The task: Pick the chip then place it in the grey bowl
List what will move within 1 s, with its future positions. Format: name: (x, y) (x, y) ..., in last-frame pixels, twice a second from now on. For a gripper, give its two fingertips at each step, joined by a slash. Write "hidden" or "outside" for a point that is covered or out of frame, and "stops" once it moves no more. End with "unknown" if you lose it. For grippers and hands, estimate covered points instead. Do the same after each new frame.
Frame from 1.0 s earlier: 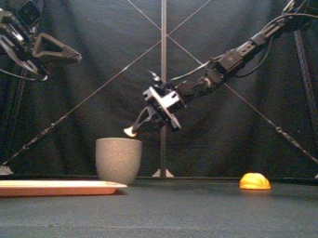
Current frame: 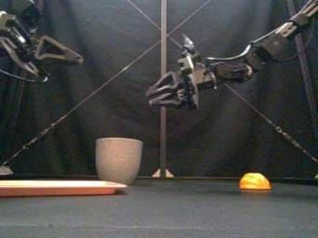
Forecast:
right gripper: (147, 94)/(149, 103) (184, 79)/(183, 89) (185, 77)/(185, 83)

